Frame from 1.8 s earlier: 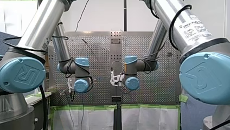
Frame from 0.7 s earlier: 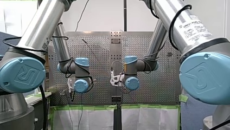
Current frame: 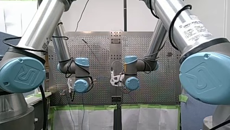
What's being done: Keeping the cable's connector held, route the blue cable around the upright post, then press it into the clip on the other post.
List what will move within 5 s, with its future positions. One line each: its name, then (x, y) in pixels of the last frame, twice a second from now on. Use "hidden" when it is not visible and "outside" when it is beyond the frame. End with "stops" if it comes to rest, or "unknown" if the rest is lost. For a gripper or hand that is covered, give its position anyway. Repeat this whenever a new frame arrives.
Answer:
blue cable: (83, 102) (82, 102) (81, 102) (81, 102) (80, 102) (80, 101) (78, 98) (78, 94) (79, 87) (78, 81) (75, 78)
robot's left gripper: (90, 79) (90, 79) (89, 82) (89, 82) (89, 82) (88, 80) (86, 75) (84, 67) (85, 55) (82, 42) (81, 31)
robot's right gripper: (123, 77) (123, 77) (123, 77) (123, 77) (124, 88) (123, 90) (118, 77) (115, 61) (112, 50) (111, 43) (110, 38)

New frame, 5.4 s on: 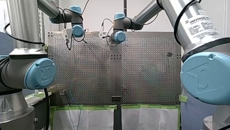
blue cable: (74, 75) (72, 76) (70, 77) (63, 77) (66, 76) (73, 78) (82, 79) (85, 81) (88, 83) (90, 85) (89, 83)
robot's left gripper: (81, 32) (78, 34) (74, 35) (75, 34) (75, 38) (77, 45) (81, 49) (81, 51) stops
robot's right gripper: (108, 37) (108, 36) (108, 39) (109, 42) (110, 43) (110, 50) (110, 56) (109, 61) (110, 73) (112, 84) (114, 94)

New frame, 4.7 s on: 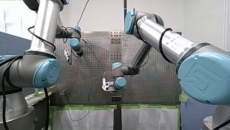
blue cable: (89, 85) (89, 82) (89, 82) (89, 82) (89, 81) (89, 81) (89, 79) stops
robot's right gripper: (113, 88) (116, 97) (122, 108) (127, 111) (131, 112) (133, 105) (135, 98) (138, 93) (140, 97) stops

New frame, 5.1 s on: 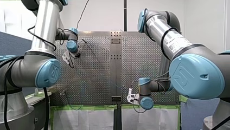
robot's left gripper: (79, 55) (76, 58) (79, 58) (79, 56) (77, 56) (77, 54) (79, 49) (78, 46) (75, 38) (78, 34) (83, 33)

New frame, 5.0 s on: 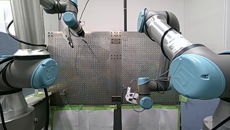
robot's left gripper: (83, 33) (82, 33) (82, 35) (81, 35) (81, 36) (83, 36) (88, 38) (96, 40) (97, 48) (94, 49) (94, 50)

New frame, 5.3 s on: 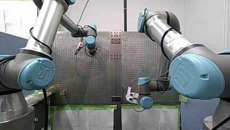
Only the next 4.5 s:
robot's left gripper: (94, 52) (94, 55) (93, 60) (94, 64) (97, 71) (99, 78) (102, 80) (107, 81) (112, 86) (118, 93)

